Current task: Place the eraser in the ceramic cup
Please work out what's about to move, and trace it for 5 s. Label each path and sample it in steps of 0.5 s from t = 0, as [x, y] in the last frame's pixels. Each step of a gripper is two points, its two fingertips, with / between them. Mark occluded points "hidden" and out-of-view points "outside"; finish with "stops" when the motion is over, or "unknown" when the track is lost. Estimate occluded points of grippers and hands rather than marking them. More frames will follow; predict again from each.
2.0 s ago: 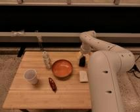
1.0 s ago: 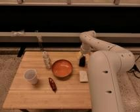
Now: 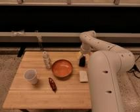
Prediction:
black eraser: [82, 61] [82, 61] [82, 61] [82, 61] [83, 61] [83, 61] [81, 60] [77, 60] [71, 64] [67, 64] [67, 64]
robot's right gripper: [78, 60]/[89, 56] [77, 60]/[88, 56] [76, 61]/[87, 57] [77, 61]/[88, 58] [80, 61]/[86, 59] [82, 59]/[83, 59] [80, 58]/[81, 58] [75, 58]/[76, 57] [68, 61]/[69, 61] [65, 62]/[65, 61] [65, 62]/[65, 61]

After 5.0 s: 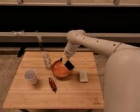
black eraser: [67, 64] [63, 64] [54, 62] [47, 63] [43, 65] [43, 65] [41, 65] [37, 65] [31, 66] [26, 68] [23, 70]
robot's right gripper: [65, 62]/[65, 61] [61, 61]/[62, 61] [51, 60]/[52, 59] [44, 61]/[45, 61] [40, 63]/[40, 63] [40, 63]/[40, 63] [39, 63]/[39, 63] [34, 64]/[34, 63] [28, 65]/[28, 64] [23, 67]/[23, 66] [20, 69]/[20, 68]

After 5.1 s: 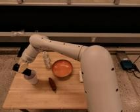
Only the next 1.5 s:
black eraser: [22, 70] [22, 72] [23, 71] [33, 76]
robot's right gripper: [19, 69]/[19, 68] [19, 74]/[19, 67] [20, 76]/[20, 65] [21, 76]/[21, 64]

